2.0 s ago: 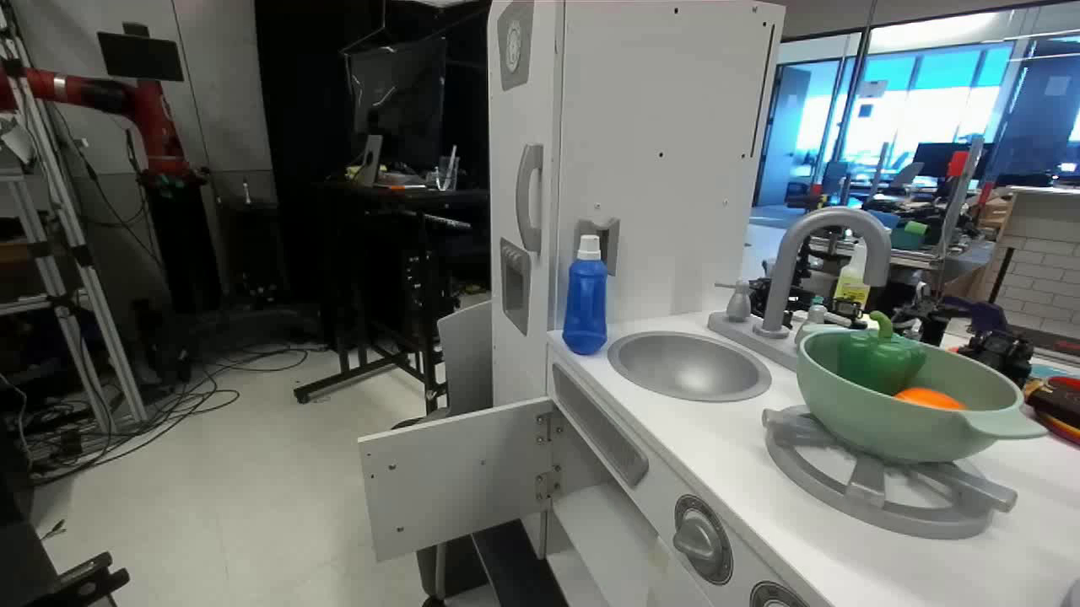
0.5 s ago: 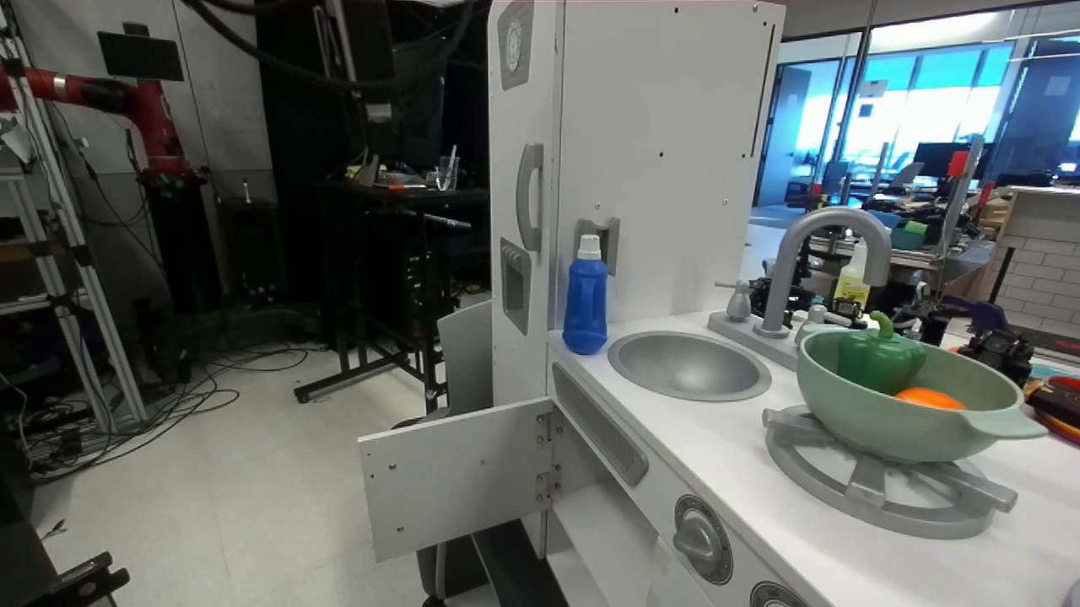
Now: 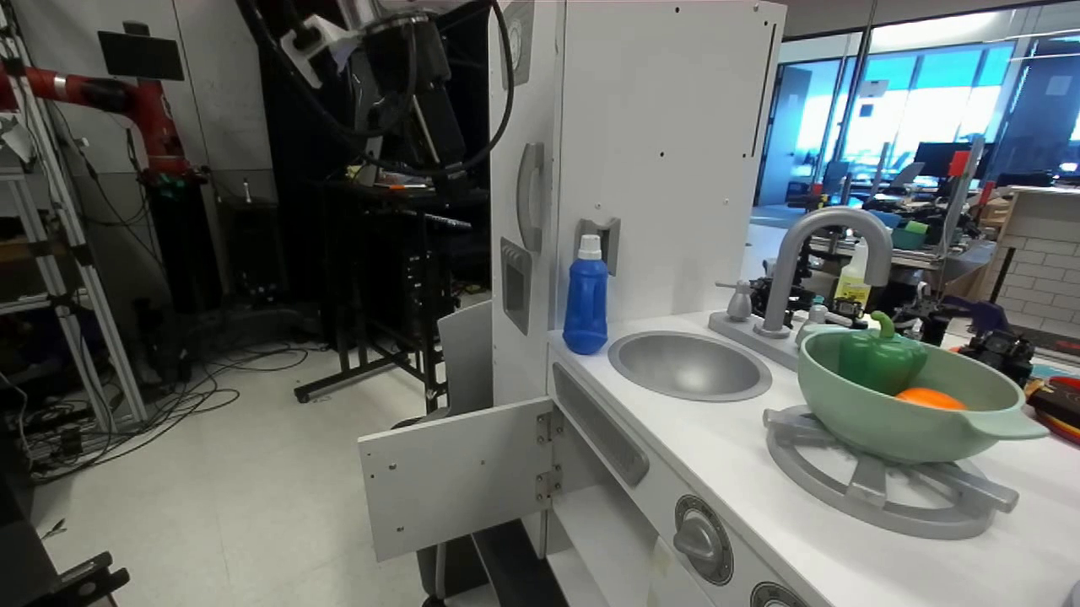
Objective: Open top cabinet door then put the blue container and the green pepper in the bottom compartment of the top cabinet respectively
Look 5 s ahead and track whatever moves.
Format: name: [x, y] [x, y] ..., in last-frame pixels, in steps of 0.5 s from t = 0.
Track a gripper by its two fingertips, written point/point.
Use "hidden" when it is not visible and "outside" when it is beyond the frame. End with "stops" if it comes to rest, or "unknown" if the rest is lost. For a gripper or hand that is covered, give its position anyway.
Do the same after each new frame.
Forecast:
white cabinet door with gray handle: [523, 194] [523, 194] [523, 194] [523, 194] [524, 194] [521, 193] [503, 191] [485, 189] [450, 181] [427, 174] [418, 170]
gripper: [463, 200]/[448, 196] [509, 210]/[495, 206] [519, 216]/[504, 212] [518, 218]/[502, 217] [534, 214]/[514, 219] [541, 218]/[531, 221] [533, 221]/[529, 222] [480, 223]/[480, 224] [405, 227]/[409, 228] [340, 239]/[350, 241] [299, 208]/[291, 219]

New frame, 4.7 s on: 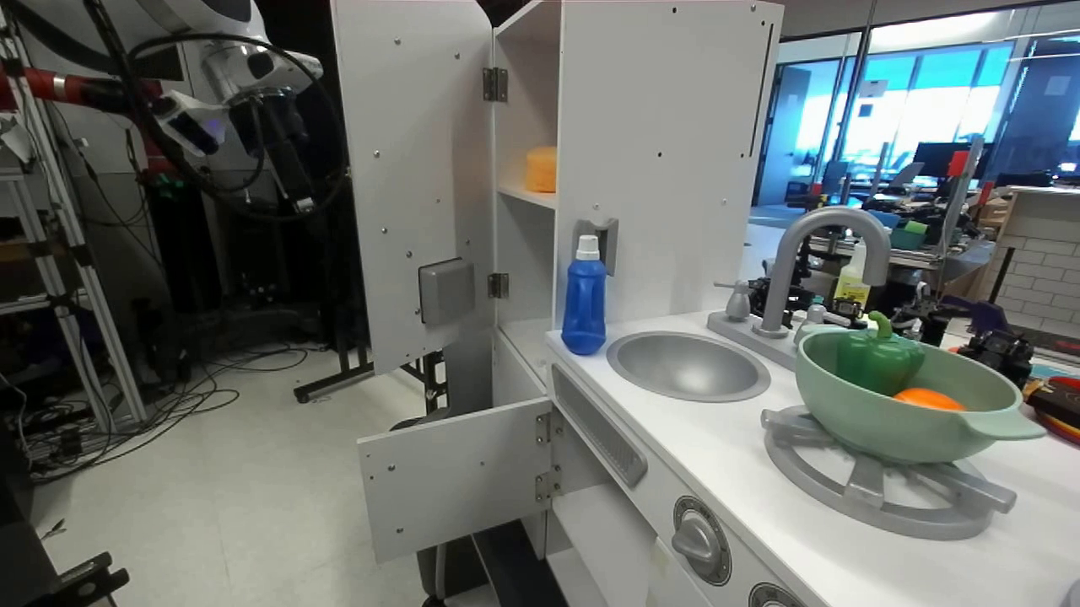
gripper: [321, 230]/[324, 236] [285, 182]/[265, 202] [326, 140]/[292, 181] [505, 238]/[446, 252] [656, 322]/[558, 320] [691, 312]/[586, 311] [641, 294]/[546, 285] [631, 301]/[544, 290] [630, 306]/[551, 295] [635, 298]/[559, 287] [618, 296]/[569, 289]

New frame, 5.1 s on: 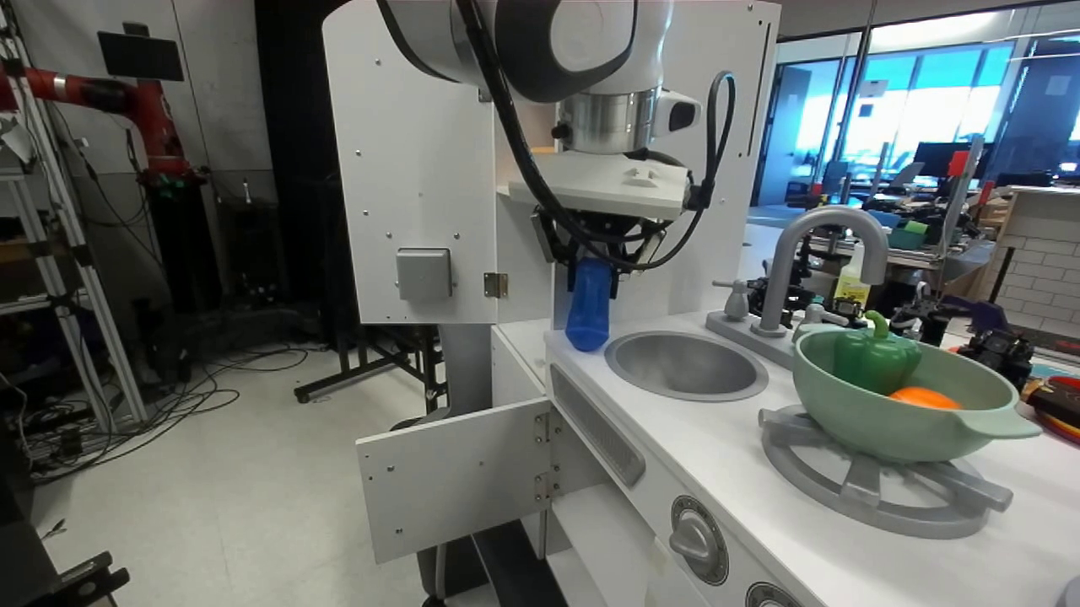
blue bottle with white cap: [591, 298] [580, 299] [520, 300] [476, 302] [433, 303] [463, 319] [513, 312] [534, 303] [557, 311] [563, 318] [558, 324]
gripper: [611, 296]/[573, 290] [602, 296]/[566, 292] [546, 300]/[505, 297] [424, 244]/[388, 244] [407, 271]/[381, 275] [484, 317]/[464, 321] [528, 302]/[510, 306] [550, 298]/[533, 304] [578, 301]/[562, 308] [585, 298]/[555, 313] [575, 296]/[543, 311]

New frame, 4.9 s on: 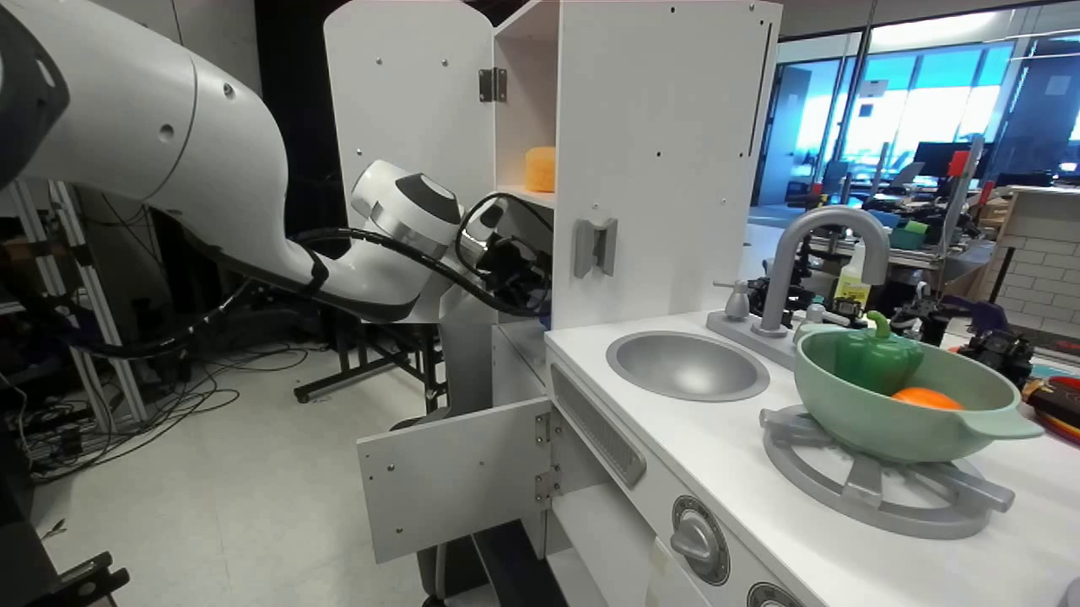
gripper: [578, 295]/[547, 310] [544, 294]/[513, 305] [531, 290]/[498, 302] [527, 264]/[487, 284] [516, 243]/[463, 273] [524, 228]/[461, 260] [632, 254]/[542, 272] [955, 267]/[761, 244] [901, 225]/[802, 185] [880, 322]/[825, 264] [896, 389]/[864, 320]

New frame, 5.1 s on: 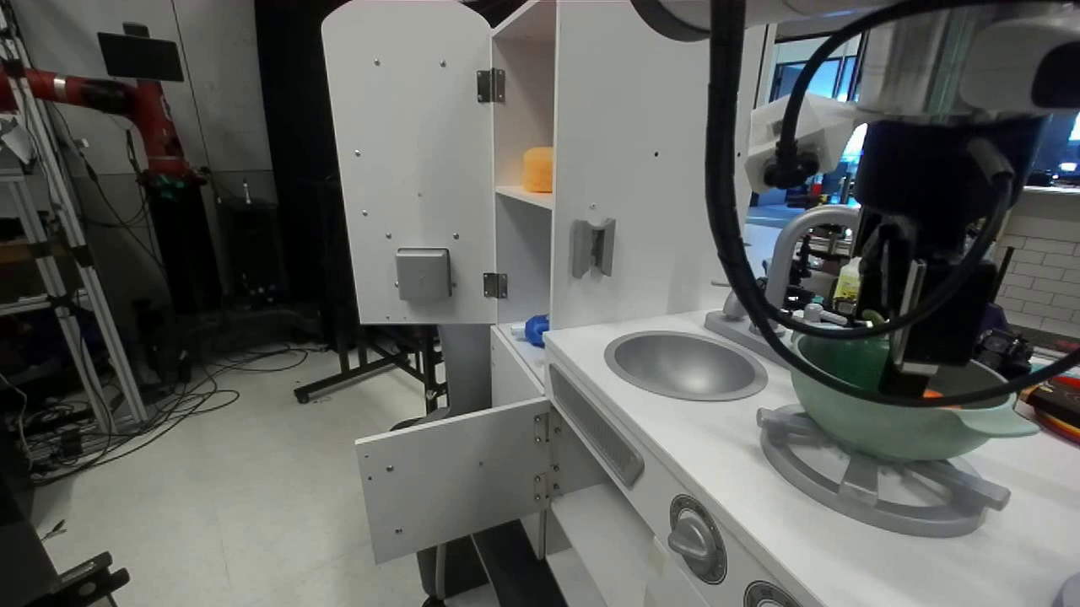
green pepper: [869, 361] [867, 361] [866, 361] [869, 361] [871, 361] [870, 364] [869, 366] [873, 371] [875, 376] [873, 381] [859, 382]
light green bowl: [903, 398] [903, 398] [903, 398] [903, 397] [903, 398] [907, 402] [911, 405] [917, 412] stops
orange toy fruit: [921, 415] [921, 415] [921, 415] [922, 415] [925, 417] [928, 418] [931, 420] [935, 425] [937, 430] [936, 434] [930, 426]
gripper: [899, 394]/[869, 324] [877, 385]/[851, 321] [858, 384]/[834, 325] [870, 386]/[845, 327] [897, 396]/[868, 334] [896, 401]/[866, 338] [892, 405]/[862, 341] [889, 416]/[858, 349] [914, 420]/[879, 350] [909, 419]/[875, 349] [863, 422]/[838, 357]

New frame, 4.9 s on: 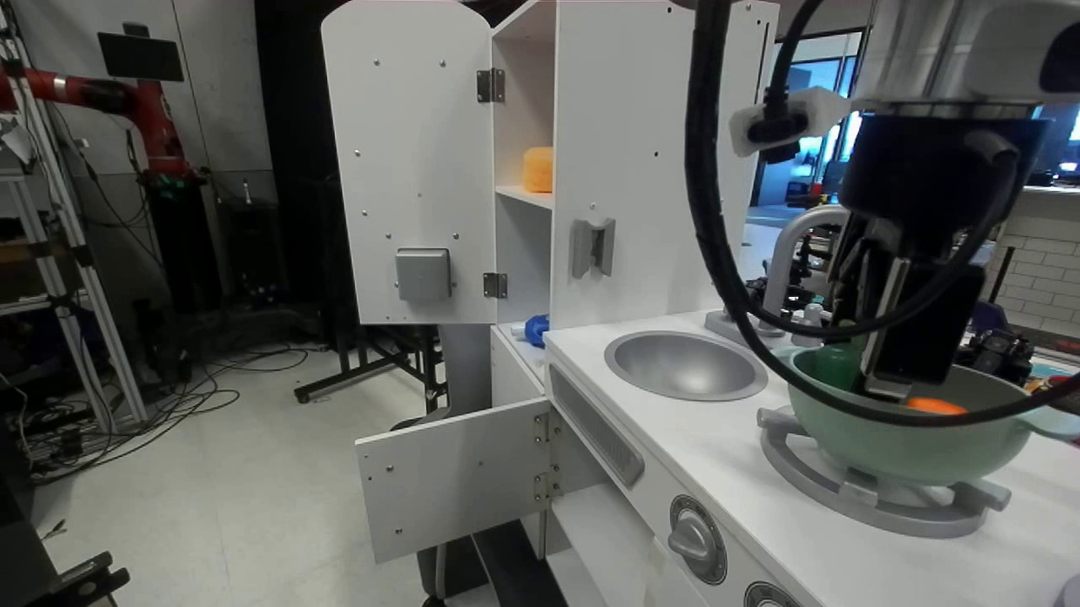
green pepper: [859, 381] [859, 386] [869, 400] [880, 370] [833, 257] [569, 226] [396, 253] [451, 279] [519, 291] hidden hidden
light green bowl: [911, 415] [914, 418] [931, 433] stops
gripper: [867, 422]/[841, 356] [862, 422]/[838, 358] [856, 422]/[842, 383] [864, 399]/[847, 361] [847, 270]/[817, 247] [560, 224]/[547, 215] [366, 251]/[354, 251] [450, 283]/[434, 293] [540, 289]/[524, 300] [546, 291]/[532, 301] [577, 311]/[563, 320]

